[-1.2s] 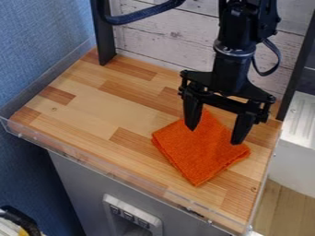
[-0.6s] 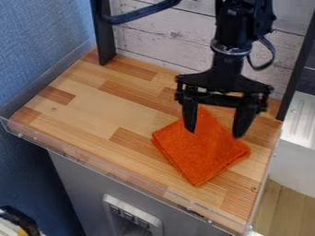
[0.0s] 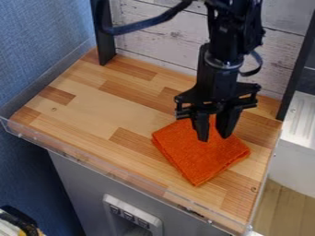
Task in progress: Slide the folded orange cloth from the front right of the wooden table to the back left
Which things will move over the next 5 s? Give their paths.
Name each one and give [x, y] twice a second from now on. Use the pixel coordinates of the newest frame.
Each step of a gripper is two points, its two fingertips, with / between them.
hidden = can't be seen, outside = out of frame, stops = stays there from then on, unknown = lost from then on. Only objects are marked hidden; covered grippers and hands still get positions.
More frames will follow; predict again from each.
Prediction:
folded orange cloth: [200, 147] [200, 147] [200, 147] [194, 126] [184, 108] [170, 95] [158, 89] [150, 85] stops
black robot gripper: [204, 141]/[224, 138] [204, 160]/[210, 158] [198, 168]/[204, 165] [183, 142]/[190, 141] [166, 119]/[173, 119] [147, 101]/[153, 102] [134, 91]/[140, 92] [124, 82]/[132, 84] [127, 72]/[143, 76] [135, 63]/[159, 69] [139, 57]/[168, 65]

